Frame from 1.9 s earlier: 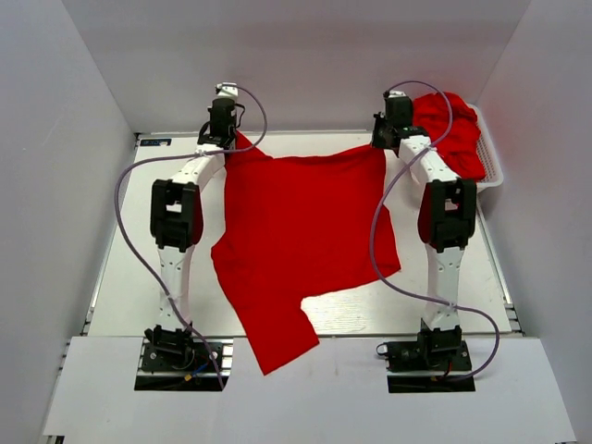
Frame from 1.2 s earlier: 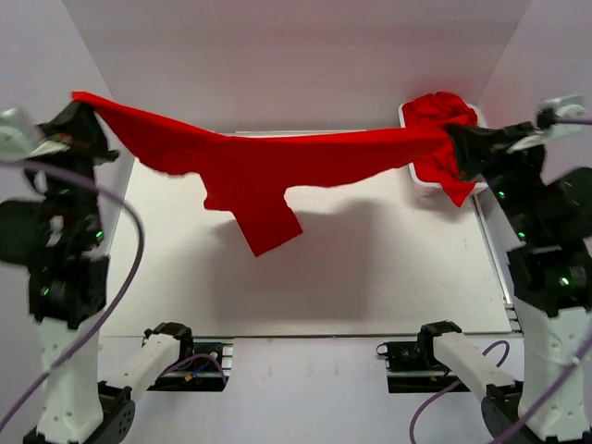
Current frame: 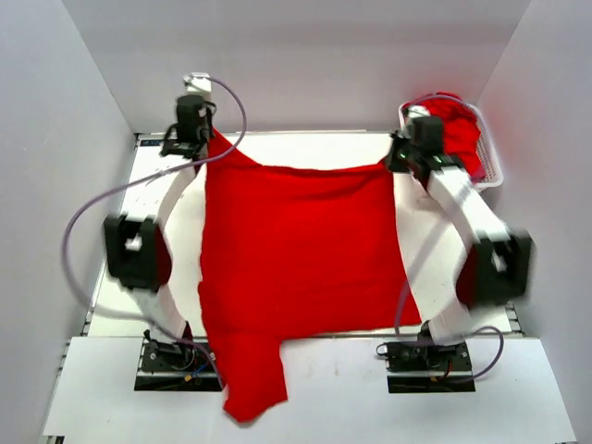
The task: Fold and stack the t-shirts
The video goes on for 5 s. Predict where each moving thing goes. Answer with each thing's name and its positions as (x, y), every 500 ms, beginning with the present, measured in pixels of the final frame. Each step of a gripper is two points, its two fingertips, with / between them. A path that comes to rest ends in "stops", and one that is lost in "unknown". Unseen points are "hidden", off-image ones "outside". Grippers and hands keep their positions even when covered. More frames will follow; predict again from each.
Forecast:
red t-shirt: (292, 262) (292, 227) (292, 227) (294, 231) (298, 238) (299, 239) (299, 241) (299, 242) (299, 242) (298, 242) (294, 239)
robot's left gripper: (196, 122)/(196, 122) (215, 138)/(215, 138) (216, 143)/(216, 143) (211, 163)/(211, 163) (214, 197)/(214, 197) (225, 219)/(225, 219) (236, 245)/(236, 245) (239, 261)/(247, 259) (225, 224)/(251, 218) (230, 199)/(254, 191) (226, 192)/(226, 192)
robot's right gripper: (386, 160)/(386, 160) (367, 159)/(367, 159) (370, 141)/(370, 141) (375, 143)/(375, 143) (381, 150)/(381, 150) (384, 155)/(384, 155) (384, 161)/(384, 161) (385, 170)/(388, 170) (371, 169)/(394, 169) (356, 164)/(380, 163) (349, 169)/(371, 170)

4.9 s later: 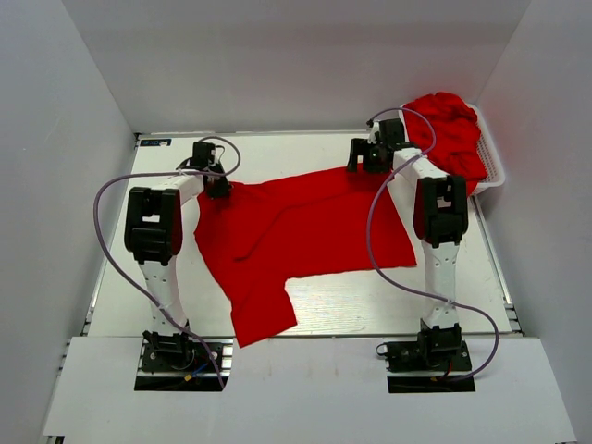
red t-shirt: (296, 241) (282, 226) (274, 216) (274, 216) (274, 216) (274, 216) (274, 216) (275, 214) (276, 214) (278, 209) (282, 202)
robot's left gripper: (227, 193)/(227, 193) (216, 175)/(216, 175) (205, 166)/(227, 157) (192, 203)/(218, 190) (206, 283)/(233, 270) (211, 313)/(236, 297) (218, 302)/(224, 298) (223, 288)/(223, 288) (225, 289)/(225, 289) (234, 259)/(234, 259) (234, 211)/(234, 211)
robot's right gripper: (348, 170)/(370, 170) (350, 163)/(372, 166) (346, 152)/(367, 152) (354, 188)/(380, 187) (370, 230)/(397, 234) (369, 228)/(395, 233) (366, 227)/(392, 232) (369, 234)/(395, 242) (366, 239)/(389, 248) (376, 245)/(376, 245) (378, 230)/(378, 230)

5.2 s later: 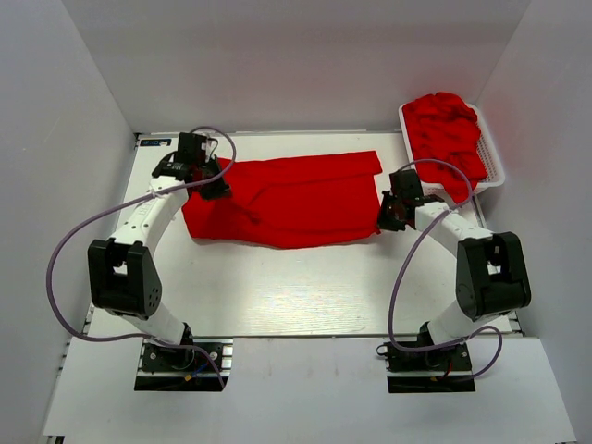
red t-shirt: (283, 200) (282, 191) (281, 187) stops
robot's left gripper: (230, 193)/(230, 193) (222, 156)/(222, 156) (215, 148)/(215, 148) (216, 150)/(216, 150) (210, 149)/(226, 145) (201, 141)/(226, 134) (219, 176)/(242, 169) (224, 171)/(245, 164) (225, 152)/(246, 145) (218, 151)/(239, 143) (202, 123)/(227, 116)
robot's right gripper: (379, 225)/(379, 225) (380, 211)/(380, 211) (378, 196)/(378, 196) (376, 189)/(376, 189) (368, 182)/(384, 186) (364, 176)/(390, 181) (344, 188)/(368, 189) (340, 172)/(363, 174) (344, 170)/(368, 171) (346, 162)/(371, 161) (338, 185)/(361, 184)

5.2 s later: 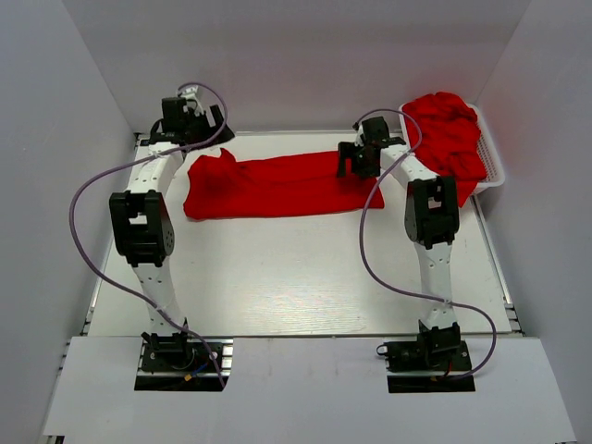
red t-shirt: (281, 185) (283, 188) (279, 208) (284, 213) stops
robot's left gripper: (209, 141)/(233, 134) (231, 177)/(253, 170) (254, 148)/(273, 143) (290, 147)/(307, 144) (233, 96)/(258, 89) (217, 210)/(244, 201) (215, 240)/(242, 229) (217, 248)/(244, 238) stops
robot's right gripper: (338, 176)/(361, 176) (341, 181)/(364, 182) (298, 264)/(317, 254) (272, 275)/(285, 259) (291, 203)/(318, 192) (301, 162)/(316, 158) (293, 147)/(308, 143) (291, 157)/(307, 152) (294, 153)/(305, 151) (304, 158)/(304, 158) (310, 153)/(310, 153)

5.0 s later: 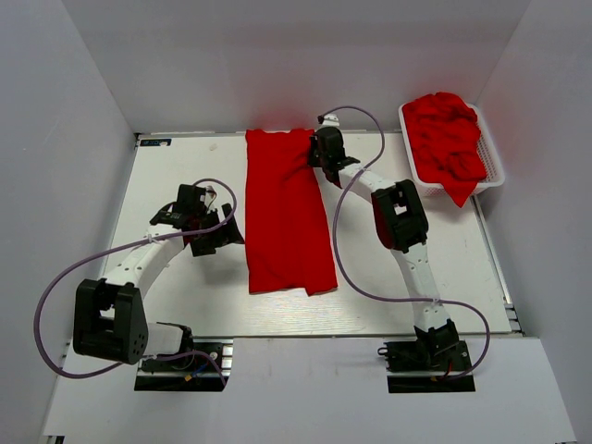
red t-shirt: (287, 215) (287, 215) (287, 215) (287, 215) (287, 215) (287, 215) (285, 215) (283, 198) (282, 186) (281, 181) (281, 179)
robot's left gripper: (215, 251)/(243, 241) (216, 251)/(243, 241) (218, 249)/(245, 239) (226, 263)/(252, 256) (242, 281)/(268, 278) (253, 285)/(263, 283) (255, 291)/(255, 291) (265, 252)/(265, 252) (251, 206)/(251, 206) (249, 191)/(249, 191) (254, 183)/(254, 183)
robot's right gripper: (310, 153)/(310, 153) (316, 159)/(316, 159) (307, 163)/(330, 165) (328, 202)/(354, 202) (322, 278)/(347, 274) (318, 286)/(337, 283) (328, 284)/(328, 284) (310, 252)/(310, 252) (308, 204)/(308, 204) (311, 185)/(311, 185) (314, 182)/(314, 182)

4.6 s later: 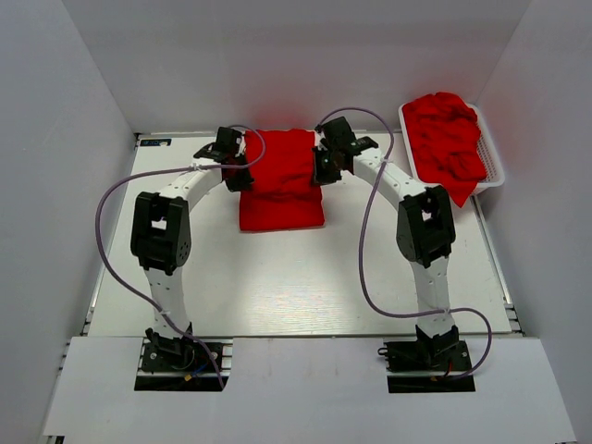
red t-shirt: (281, 180) (281, 178) (279, 177) (279, 177) (279, 177) (279, 177) (280, 180) (279, 203) (279, 216) (277, 206) (278, 191)
robot's left gripper: (250, 188)/(250, 188) (254, 182)/(254, 182) (237, 158)/(256, 144) (225, 186)/(249, 176) (220, 212)/(245, 205) (235, 215)/(249, 213) (246, 220)/(246, 220) (241, 238)/(241, 238) (235, 214)/(235, 214) (236, 184)/(236, 184) (241, 165)/(241, 165)
robot's right gripper: (312, 184)/(312, 184) (313, 181)/(313, 181) (299, 143)/(315, 154) (313, 176)/(334, 180) (309, 214)/(332, 216) (303, 217)/(319, 219) (312, 224)/(312, 224) (333, 239)/(333, 239) (320, 213)/(320, 213) (319, 187)/(319, 187) (320, 167)/(320, 167)

